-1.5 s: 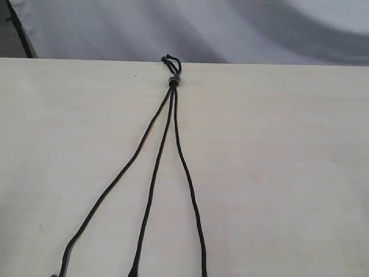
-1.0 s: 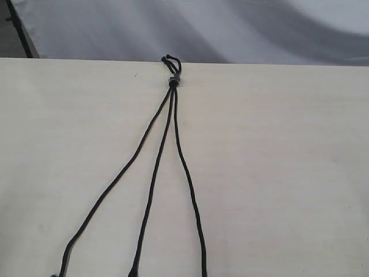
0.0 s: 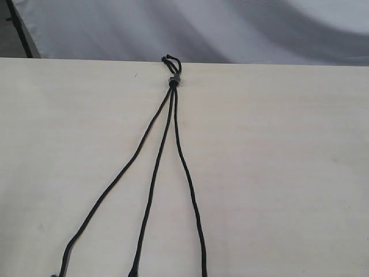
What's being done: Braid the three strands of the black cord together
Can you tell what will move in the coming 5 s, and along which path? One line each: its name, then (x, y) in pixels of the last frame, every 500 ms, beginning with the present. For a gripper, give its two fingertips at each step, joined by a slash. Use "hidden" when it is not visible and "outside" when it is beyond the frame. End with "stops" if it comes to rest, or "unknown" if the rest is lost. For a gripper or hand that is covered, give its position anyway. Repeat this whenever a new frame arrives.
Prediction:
black three-strand cord: (153, 173) (153, 173) (153, 173) (153, 173) (153, 173) (155, 172) (157, 169) (168, 160) (183, 158) (184, 163) (184, 164)
robot's left gripper: outside outside outside (0, 37)/(0, 37) (48, 49)/(48, 49) (41, 66)/(41, 66) (45, 67)/(45, 67) (47, 68)/(47, 68) (50, 68)/(50, 68) (50, 68)/(52, 68) (118, 49)/(126, 58)
robot's right gripper: outside outside (194, 148)/(194, 148) (160, 169)/(160, 169) (156, 166)/(156, 166) (120, 199)/(147, 184) (143, 205)/(152, 200) (207, 102)/(208, 101) (269, 138)/(270, 138) (255, 161)/(279, 150) (241, 81)/(287, 66)

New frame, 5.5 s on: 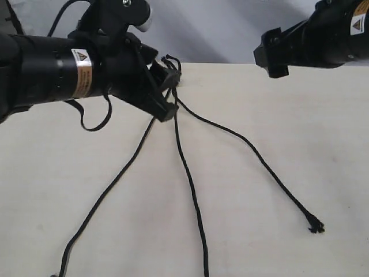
black three-strand cord: (184, 165) (184, 165) (182, 166) (167, 165) (153, 154) (161, 159) (169, 163) (167, 167) (164, 167) (164, 167) (172, 159)
robot's left gripper: (153, 55)/(177, 77) (180, 155)/(180, 155) (183, 171)/(214, 185) (182, 176)/(183, 177) (99, 106)/(100, 106) (122, 169)/(123, 169) (167, 166)/(168, 167) (100, 151)/(103, 153) (90, 123)/(114, 134) (74, 78)/(75, 78) (72, 75)/(73, 75)
robot's right gripper: (257, 57)/(311, 40) (277, 59)/(330, 42) (309, 55)/(366, 48) (308, 52)/(365, 45) (308, 52)/(365, 46) (300, 49)/(356, 43) (300, 48)/(355, 42) (275, 53)/(328, 44) (204, 128)/(250, 101) (172, 228)/(209, 192) (189, 229)/(192, 226)

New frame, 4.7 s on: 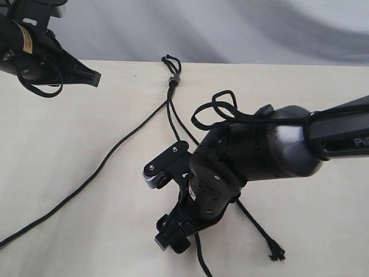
black three-strand cord: (164, 167) (177, 153) (181, 145) (176, 144) (187, 138) (171, 148) (154, 157) (156, 160) (161, 162) stops
robot's left gripper: (73, 75)/(74, 75) (72, 75)/(73, 75) (73, 74)/(74, 74) (76, 70)/(77, 70) (76, 71)/(77, 71) (76, 71)/(77, 71) (76, 71)/(77, 71) (76, 71)/(77, 71) (78, 72)/(79, 73) (145, 123)/(146, 124) (168, 184)/(189, 202)
robot's right gripper: (176, 240)/(212, 205) (192, 203)/(193, 202) (251, 172)/(252, 171) (203, 116)/(204, 114) (259, 120)/(260, 119) (251, 172)/(252, 171) (193, 165)/(194, 163) (259, 131)/(261, 130) (243, 149)/(284, 130) (267, 91)/(317, 80) (282, 85)/(331, 80)

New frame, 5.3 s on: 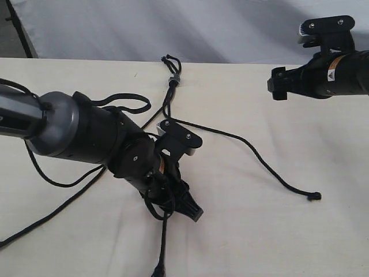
black three-strand cord: (161, 162) (150, 157) (147, 157) (159, 162) (165, 156) (167, 156) (166, 158) (166, 158) (166, 159) (167, 161) (168, 163)
robot's left gripper: (169, 196)/(185, 209) (166, 169)/(167, 169) (92, 163)/(93, 164) (170, 212)/(171, 213) (110, 145)/(111, 146) (92, 163)/(93, 163) (68, 137)/(101, 152) (48, 102)/(49, 103) (49, 103)/(51, 103) (50, 103)/(51, 104) (54, 108)/(56, 108)
robot's right gripper: (270, 86)/(318, 79) (269, 86)/(318, 79) (269, 85)/(317, 78) (268, 84)/(317, 78) (268, 84)/(316, 78) (235, 95)/(281, 83) (183, 139)/(230, 113) (130, 198)/(174, 160) (141, 199)/(156, 186) (152, 163)/(153, 162) (169, 159)/(169, 159)

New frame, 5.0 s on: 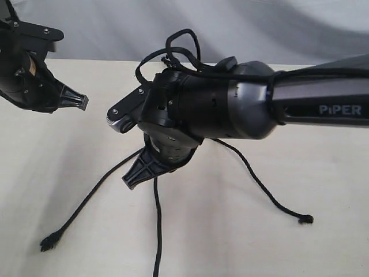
black three-strand cord: (168, 163) (168, 163) (172, 164) (179, 158) (185, 160) (173, 169) stops
robot's left gripper: (54, 108)/(56, 108) (53, 110)/(54, 110) (57, 112)/(58, 113) (57, 112)/(58, 113) (57, 112)/(58, 113) (57, 113)/(58, 113) (57, 113)/(58, 113) (94, 141)/(95, 142) (166, 178)/(178, 187) (157, 192)/(182, 212) (167, 185)/(168, 186)
robot's right gripper: (169, 159)/(169, 159) (146, 194)/(160, 188) (160, 213)/(162, 211) (227, 131)/(228, 130) (242, 171)/(243, 170) (198, 181)/(199, 179) (221, 171)/(231, 155) (213, 94)/(249, 73) (264, 84)/(308, 68) (260, 79)/(304, 64) (260, 79)/(304, 63)

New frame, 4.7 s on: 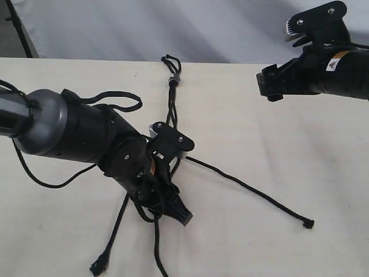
black three-strand cord: (171, 170) (171, 170) (171, 171) (170, 170) (169, 170) (168, 170) (168, 170) (169, 168) (172, 163) (169, 163) (157, 171)
robot's left gripper: (158, 199)/(174, 213) (148, 159)/(149, 161) (145, 184)/(146, 185) (130, 153)/(131, 154) (113, 159)/(133, 175) (59, 71)/(65, 73) (36, 49)/(36, 49) (36, 49)/(36, 49) (36, 49)/(36, 49) (37, 47)/(37, 47) (38, 44)/(38, 44)
robot's right gripper: (260, 79)/(304, 64) (260, 79)/(304, 63) (260, 74)/(304, 59) (257, 76)/(300, 62) (250, 81)/(293, 71) (170, 122)/(209, 94) (142, 225)/(174, 181) (163, 241)/(177, 221) (183, 174)/(183, 172) (218, 170)/(218, 168) (165, 214)/(165, 213)

